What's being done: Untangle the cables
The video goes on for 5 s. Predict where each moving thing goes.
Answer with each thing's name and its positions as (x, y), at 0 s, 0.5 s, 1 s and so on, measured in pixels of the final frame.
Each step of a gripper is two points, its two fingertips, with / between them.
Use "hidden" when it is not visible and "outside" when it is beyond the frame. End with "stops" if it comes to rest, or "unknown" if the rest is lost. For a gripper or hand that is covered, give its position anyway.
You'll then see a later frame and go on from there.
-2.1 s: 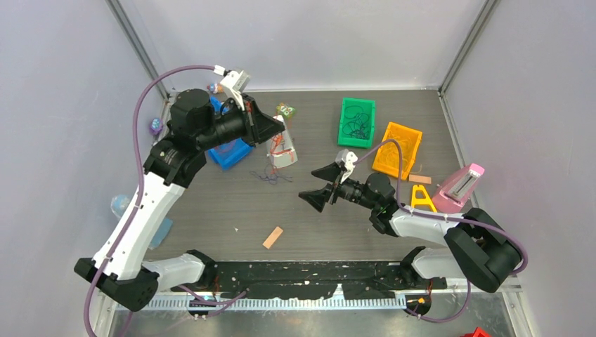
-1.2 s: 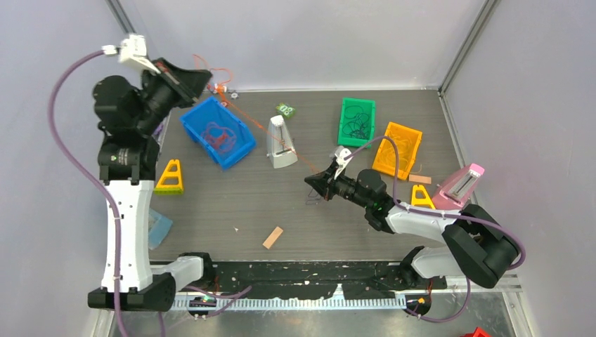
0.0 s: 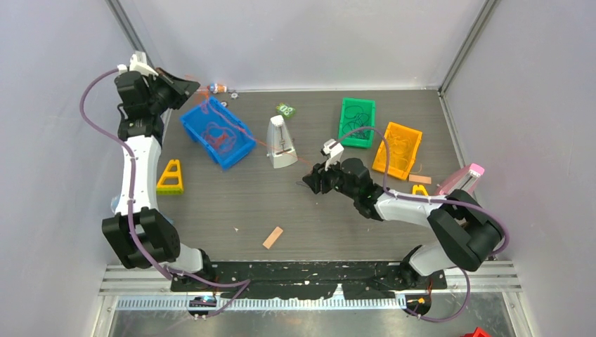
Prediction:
orange cable: (250, 136) (244, 162) (254, 168) (257, 168) (260, 167) (266, 163) (266, 158) (225, 141) (218, 138) stops
dark purple cable: (315, 188) (311, 191) (310, 191) (309, 191) (303, 189) (301, 190) (300, 190) (305, 191) (305, 191) (314, 188) (335, 185)
robot's left gripper: (198, 84)/(198, 83) (210, 116)/(218, 104) (232, 137)/(251, 127) (261, 176)/(278, 167) (273, 177)/(285, 162) (283, 166)/(283, 166) (266, 143)/(266, 143) (225, 122)/(225, 121) (220, 115)/(221, 113) (204, 125)/(223, 111) (221, 162)/(246, 154)
robot's right gripper: (303, 178)/(312, 173) (296, 186)/(302, 180) (292, 188)/(303, 177) (296, 182)/(304, 176) (298, 182)/(298, 181) (294, 186)/(301, 178) (296, 185)/(306, 175) (302, 181)/(304, 180) (303, 180)/(304, 179) (304, 180)/(313, 175) (315, 174)/(339, 168)

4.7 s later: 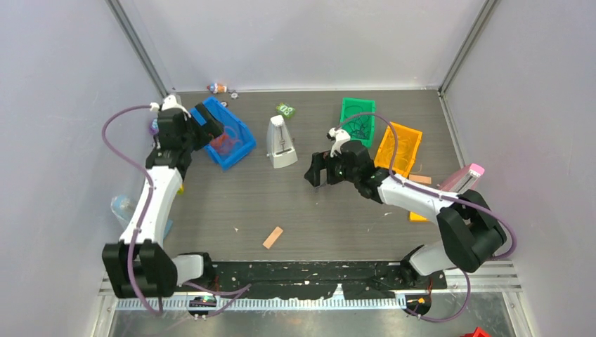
dark purple cable: (321, 184) (348, 186) (351, 195) (355, 143) (357, 120) (357, 123) (358, 126) stops
robot's left gripper: (201, 139)/(223, 124) (234, 176)/(259, 174) (238, 175)/(263, 176) (239, 172)/(264, 174) (241, 172)/(265, 175) (241, 173)/(266, 175) (241, 173)/(266, 176) (240, 172)/(265, 175) (235, 172)/(261, 175) (220, 174)/(248, 177) (196, 173)/(224, 172)
robot's right gripper: (306, 176)/(327, 170) (328, 184)/(352, 177) (343, 184)/(344, 184) (354, 138)/(355, 138) (350, 101)/(351, 101) (351, 114)/(352, 114) (350, 128)/(361, 130) (351, 103)/(375, 106) (361, 124)/(386, 125) (377, 166)/(404, 165) (383, 168)/(411, 168)

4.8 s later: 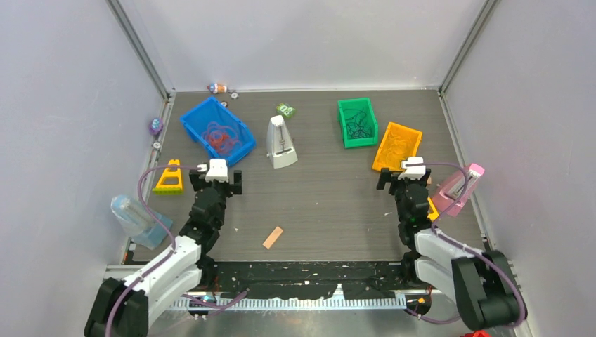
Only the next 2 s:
robot's left gripper: (205, 170)/(234, 170) (199, 166)/(225, 165) stops

